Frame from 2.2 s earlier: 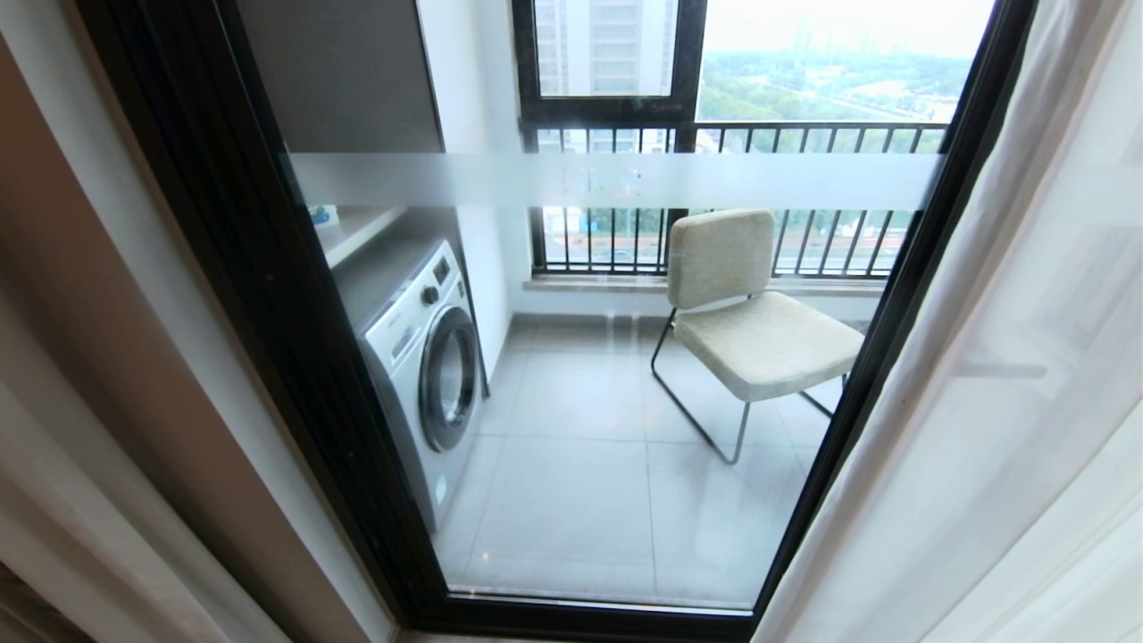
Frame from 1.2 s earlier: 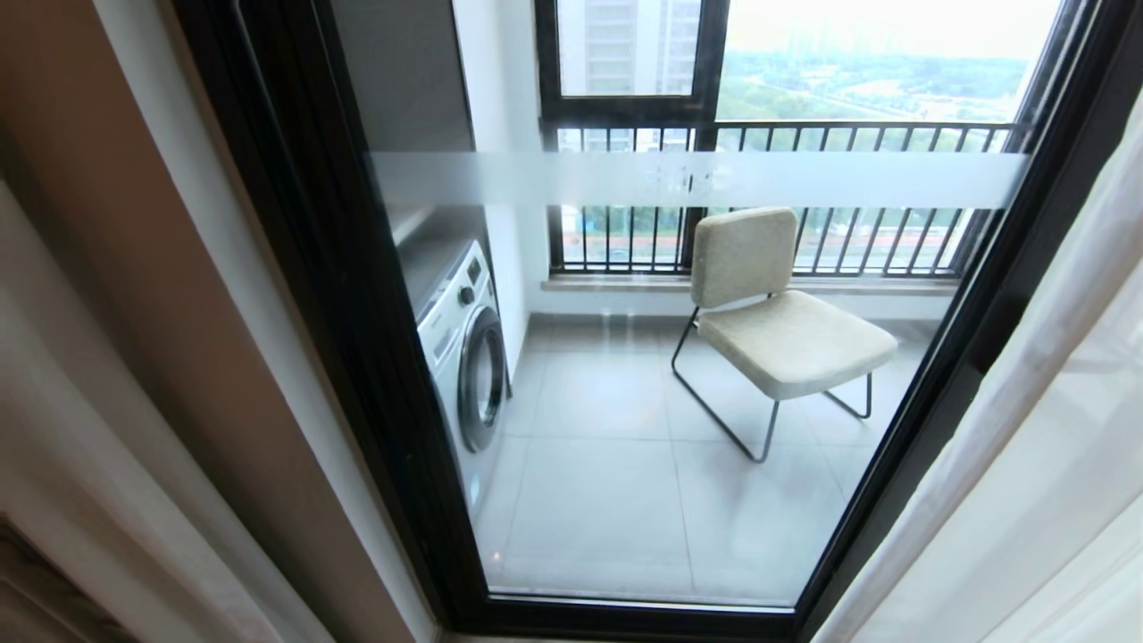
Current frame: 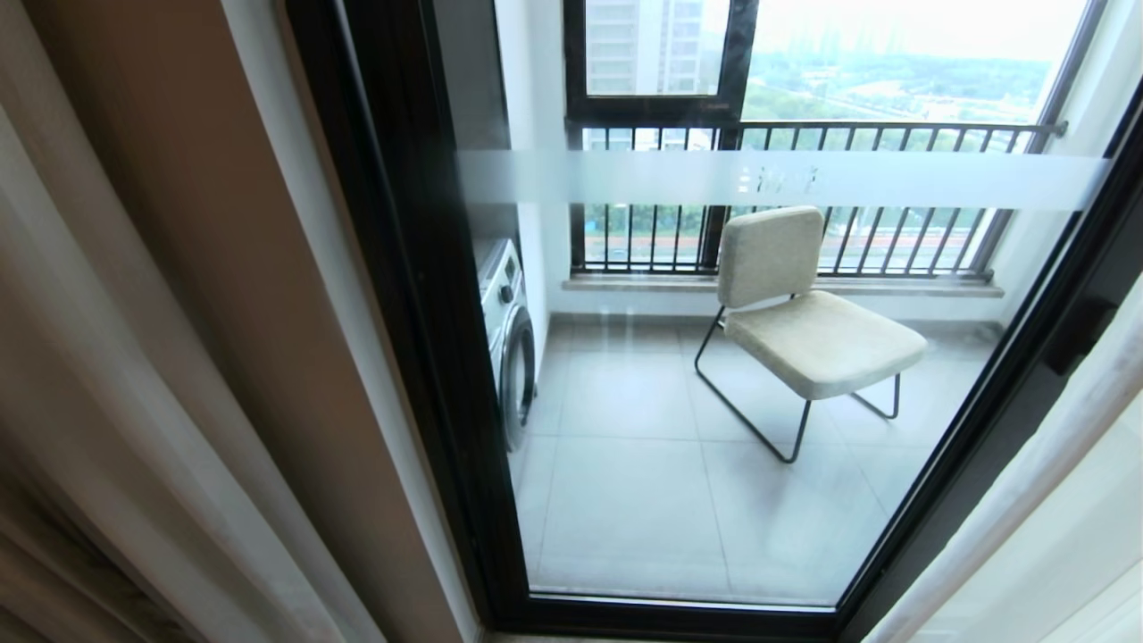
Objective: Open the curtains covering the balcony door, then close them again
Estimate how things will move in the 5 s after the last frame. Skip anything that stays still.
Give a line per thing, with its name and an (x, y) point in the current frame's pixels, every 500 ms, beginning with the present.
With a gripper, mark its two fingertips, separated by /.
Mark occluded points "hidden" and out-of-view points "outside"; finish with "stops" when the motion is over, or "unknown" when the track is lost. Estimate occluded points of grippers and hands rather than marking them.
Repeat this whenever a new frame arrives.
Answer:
white sheer curtain: (120, 420) (113, 444) (107, 468) stops

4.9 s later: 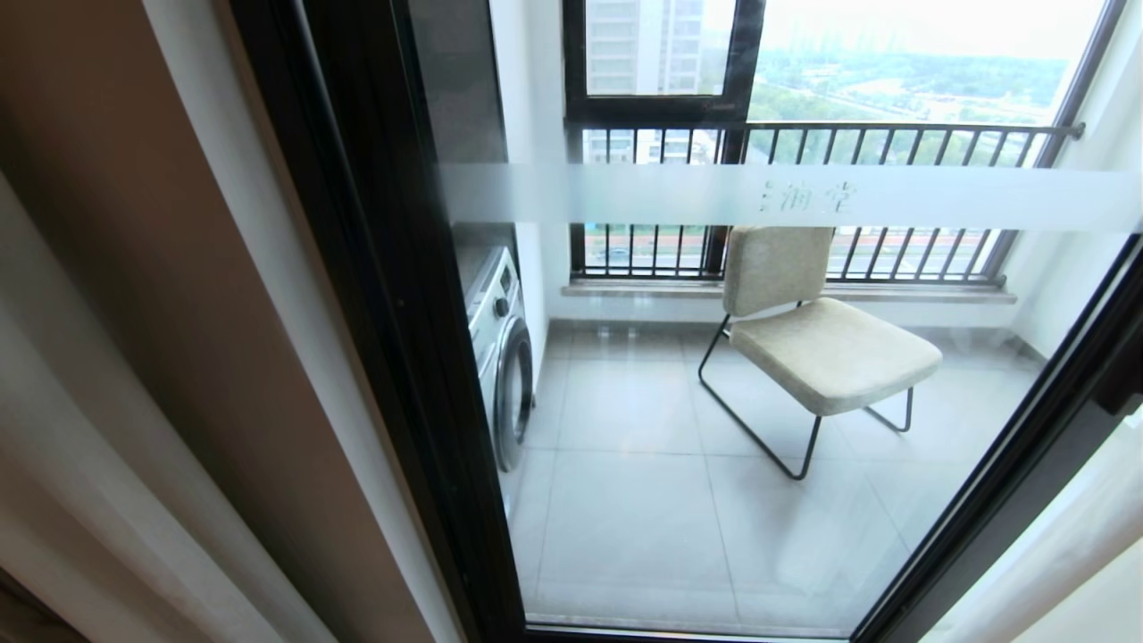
white sheer curtain: (107, 468) (107, 468) (107, 463) (109, 455) (111, 454) (112, 454) (120, 443) (135, 426) (150, 397) (153, 383) (154, 374)
left gripper: outside outside outside outside outside outside outside (18, 71)/(11, 61) (98, 61)/(91, 50) (138, 92)/(131, 80) (158, 107)/(151, 95)

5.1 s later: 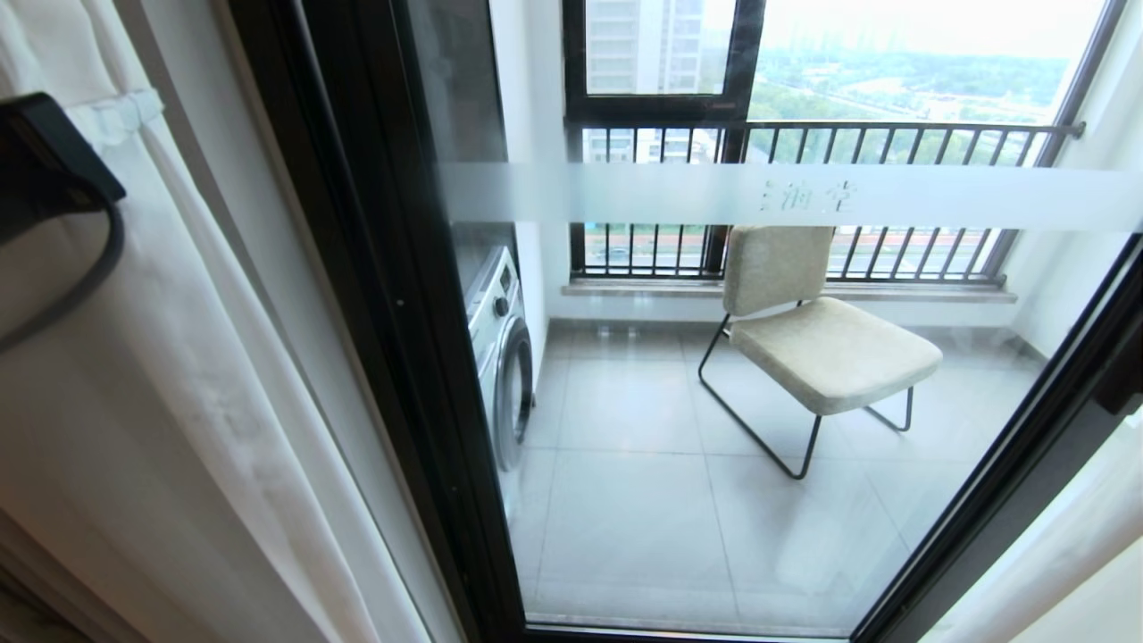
left gripper: (161, 109)/(154, 96) (172, 111)/(165, 98) (184, 112)/(177, 100) (183, 117)/(176, 104) (179, 122)/(172, 109) (179, 119)/(171, 107) (187, 124)/(179, 111) (190, 133)/(183, 120) stops

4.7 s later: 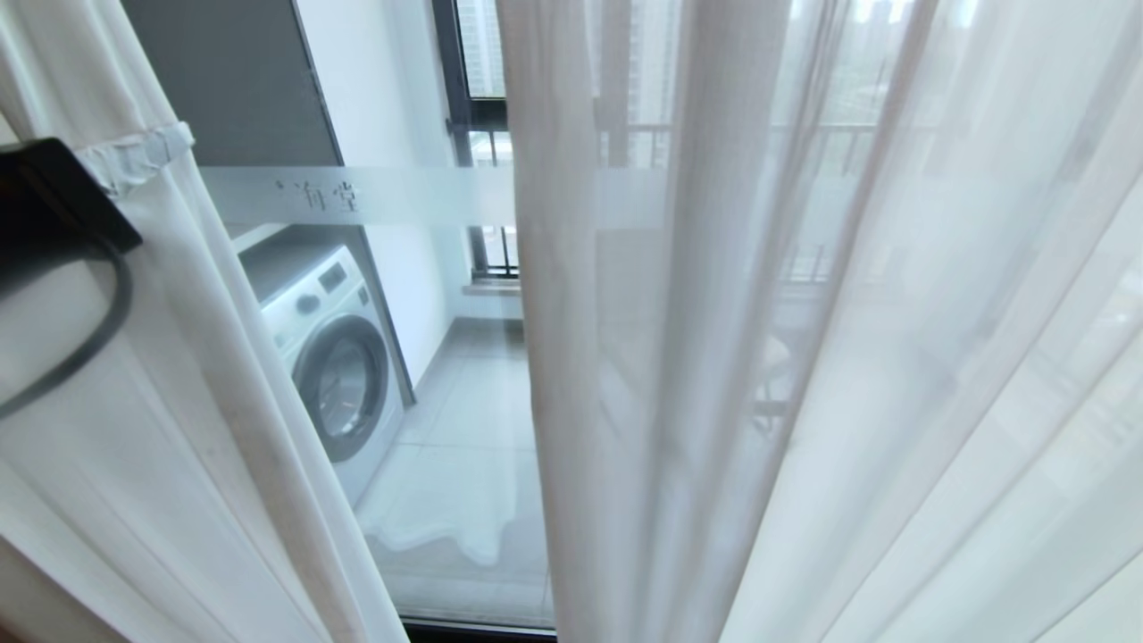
white sheer curtain: (152, 363) (152, 365) (148, 372) (143, 384) (143, 389) (141, 392) (142, 400) (173, 380) (233, 339) (264, 334) (296, 329)
left gripper: (191, 141)/(184, 129) (185, 139)/(178, 127) (171, 140)/(163, 127) (142, 149)/(135, 134) (135, 158)/(128, 142) (125, 133)/(118, 117) (75, 70)/(65, 57) (96, 10)/(85, 1) (370, 11)/(361, 5) (480, 53)/(473, 45) (589, 95)/(584, 84)

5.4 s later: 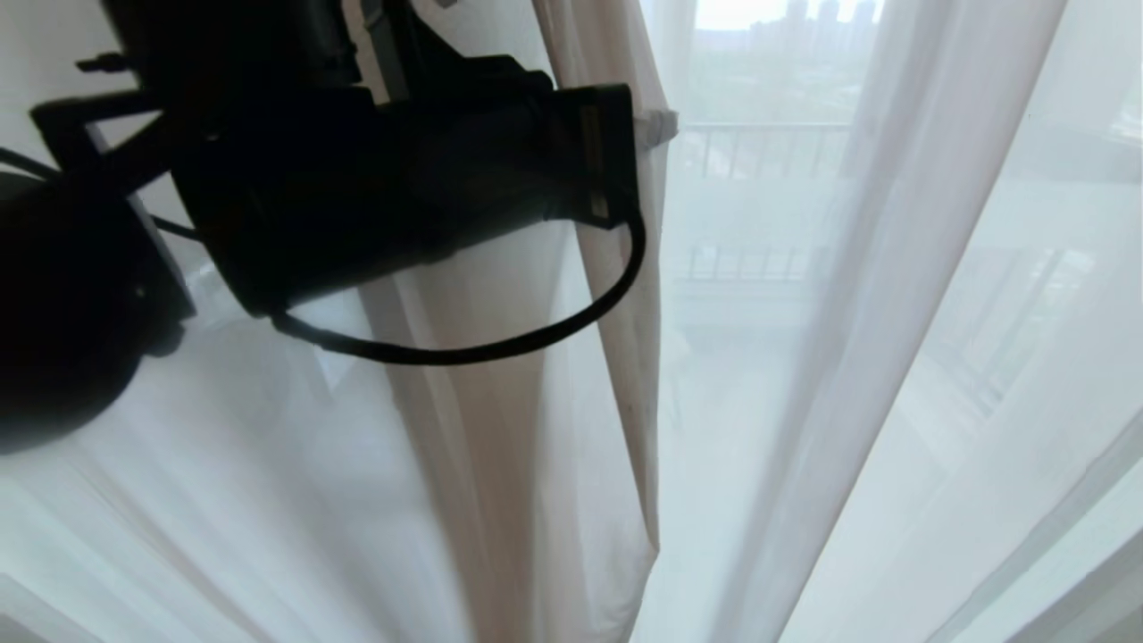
white sheer curtain: (321, 325) (284, 336) (246, 347) (205, 360) (185, 366) stops
left gripper: (677, 129)/(673, 116) (558, 90)/(554, 77) (439, 52)/(434, 37) (301, 93)/(293, 76) (264, 171)/(257, 155) (247, 204)/(229, 189) (226, 234)/(183, 220) (118, 320)/(82, 302) (18, 393)/(0, 372) outside outside

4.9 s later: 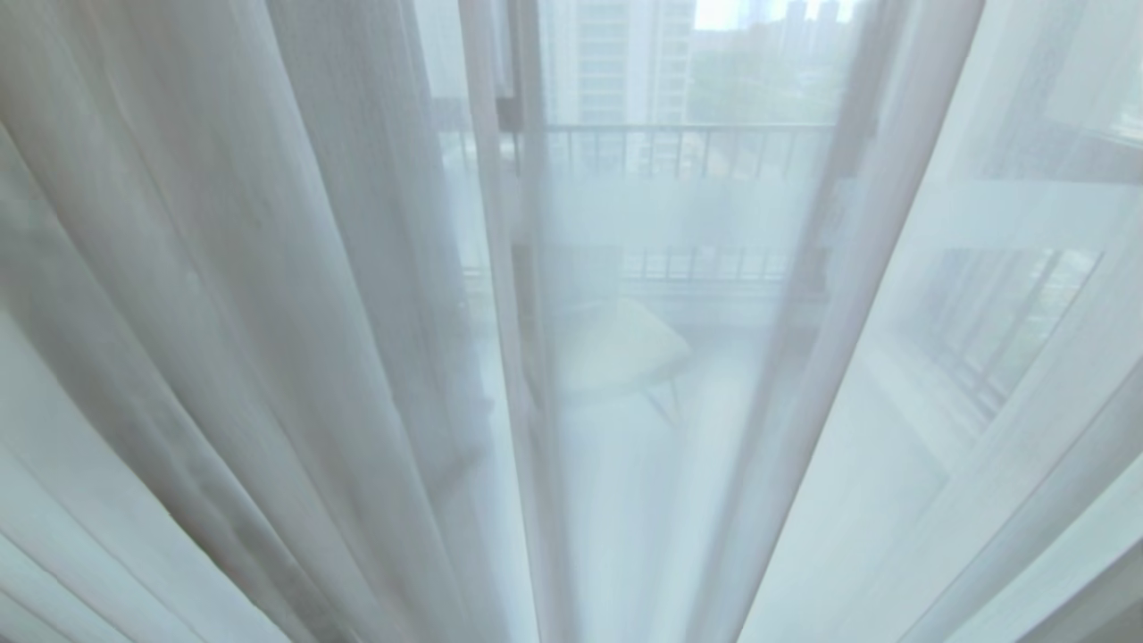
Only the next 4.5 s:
white sheer curtain: (179, 366) (179, 366) (179, 366) (179, 366) (179, 366) (179, 366) (179, 366) (179, 366) (185, 364) (202, 359)

